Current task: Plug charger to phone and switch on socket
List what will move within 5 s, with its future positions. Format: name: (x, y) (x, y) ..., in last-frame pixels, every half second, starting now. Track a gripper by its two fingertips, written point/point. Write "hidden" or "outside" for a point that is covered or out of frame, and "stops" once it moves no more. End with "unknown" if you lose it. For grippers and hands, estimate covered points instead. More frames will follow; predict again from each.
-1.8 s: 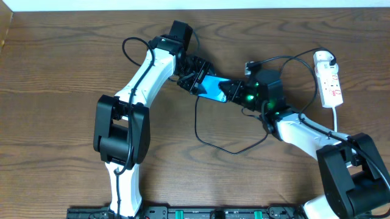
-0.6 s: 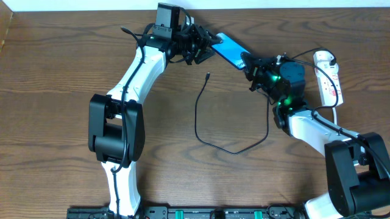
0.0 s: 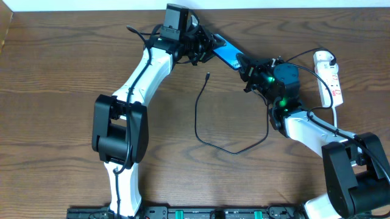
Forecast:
blue-screen smartphone: (229, 52) (228, 49) (226, 46) (212, 42) (193, 41) (186, 41) (207, 52) (221, 59) (224, 61) (221, 61) (194, 50)
robot's left gripper: (220, 48)/(224, 42) (224, 41)/(224, 40) (224, 34)/(225, 34) (214, 31)/(214, 30) (188, 28)/(188, 28) (189, 30)/(189, 30) (212, 40)/(212, 40) (233, 50)/(233, 49) (233, 50)/(233, 49) (235, 51)/(236, 50) (212, 38)/(212, 38)
robot's right gripper: (237, 56)/(237, 56) (237, 55)/(237, 55) (234, 53)/(232, 57) (236, 44)/(235, 64) (233, 74)/(246, 89) (233, 85)/(246, 90) (238, 57)/(252, 59) (239, 54)/(253, 56) (237, 51)/(250, 52) (233, 51)/(246, 52) (222, 58)/(237, 59)

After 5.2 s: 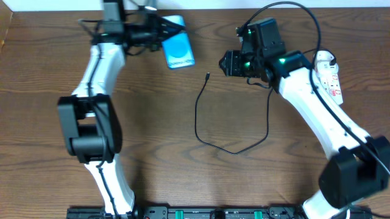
blue-screen smartphone: (176, 42) (144, 38) stops
black charger cable: (250, 108) (250, 108) (250, 108) (250, 108) (250, 108) (250, 108) (252, 109) (262, 111) (263, 113) stops
robot's left gripper: (181, 29)/(181, 28) (145, 25)/(145, 24) (146, 26)/(146, 25) stops
robot's right gripper: (219, 64)/(232, 64) (198, 58)/(211, 58) (198, 73)/(208, 73) (201, 77)/(210, 77) (200, 78)/(208, 79) (205, 79)/(205, 79) (208, 80)/(208, 80) (213, 82)/(213, 82) (212, 97)/(212, 97) (210, 101)/(210, 101) (204, 102)/(211, 97)

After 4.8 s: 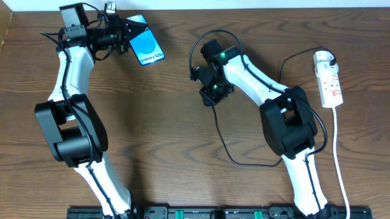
blue-screen smartphone: (144, 40) (144, 40) (144, 40) (144, 40) (144, 40) (144, 40) (144, 40) (149, 40) (153, 31) (156, 24) (156, 24)
black charger cable: (265, 115) (265, 115) (265, 115) (265, 115) (265, 115) (264, 115) (264, 113) (255, 109) (247, 103) (241, 97) (241, 97)
robot's left gripper: (147, 28)/(147, 27) (147, 28)/(147, 27) (147, 28)/(147, 27) (147, 28)/(147, 27) (147, 28)/(147, 27) (147, 28)/(147, 27) (147, 28)/(147, 27) (151, 27)/(151, 27) (159, 10)/(159, 9) (159, 7)/(159, 6) (159, 7)/(159, 6)
robot's right gripper: (206, 103)/(211, 99) (203, 101)/(213, 96) (206, 105)/(217, 100) (207, 107)/(219, 102) (211, 107)/(213, 106) (209, 106)/(209, 106) (209, 98)/(209, 98) (193, 90)/(193, 90) (176, 76)/(176, 76) (172, 68)/(172, 68) (174, 65)/(174, 65)

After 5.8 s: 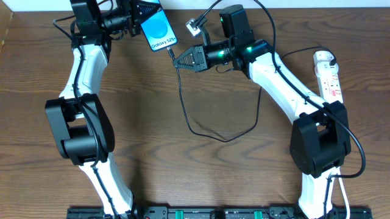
robot's left gripper: (159, 8)/(159, 7) (163, 8)/(163, 7) (163, 8)/(163, 7) (163, 8)/(163, 7) (163, 8)/(163, 7) (168, 8)/(168, 8) stops

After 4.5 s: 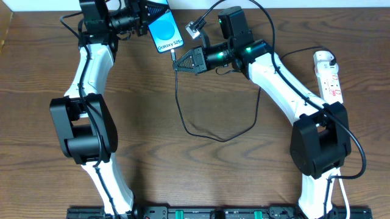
black charger cable: (240, 96) (240, 96) (240, 96) (241, 97) (240, 96) (239, 96) (239, 96) (244, 96) (251, 95) (248, 96) (253, 106)
robot's left gripper: (168, 9)/(168, 8) (168, 9)/(168, 8) (168, 9)/(168, 8) (168, 10)/(168, 9) (169, 9)/(169, 9) (172, 10)/(172, 9) (173, 11)/(173, 11) (173, 12)/(173, 11) (179, 18)/(179, 17) (160, 8)/(160, 7) (160, 6)/(160, 6)
robot's right gripper: (175, 67)/(175, 67) (175, 67)/(175, 67) (175, 67)/(175, 67) (176, 67)/(176, 67) (176, 66)/(176, 66) (175, 64)/(175, 64) (176, 66)/(176, 66) (181, 63)/(181, 63) (190, 53)/(190, 53) (184, 61)/(184, 61) (205, 80)/(205, 80)

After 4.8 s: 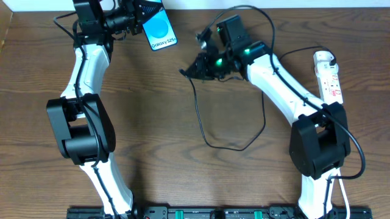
blue-screen smartphone: (157, 24) (157, 24) (157, 24) (157, 24) (157, 24) (157, 24) (158, 23) (162, 19) (167, 19) stops
black charger cable: (248, 102) (260, 111) (260, 113) (259, 113) (258, 112) (256, 107) (252, 103) (247, 99) (244, 97) (243, 95) (242, 93)
robot's left gripper: (160, 6)/(160, 6) (160, 6)/(160, 6) (160, 6)/(160, 6) (160, 6)/(160, 6) (160, 6)/(160, 6) (160, 6)/(160, 6) outside outside (173, 1)/(173, 0) stops
robot's right gripper: (189, 76)/(189, 76) (214, 88)/(214, 88) (214, 94)/(221, 94) (208, 97)/(216, 97) (204, 99)/(205, 100) (205, 84)/(205, 84) (191, 70)/(191, 70) (180, 70)/(180, 70) (178, 65)/(178, 65) (179, 58)/(179, 58) (178, 57)/(178, 57)

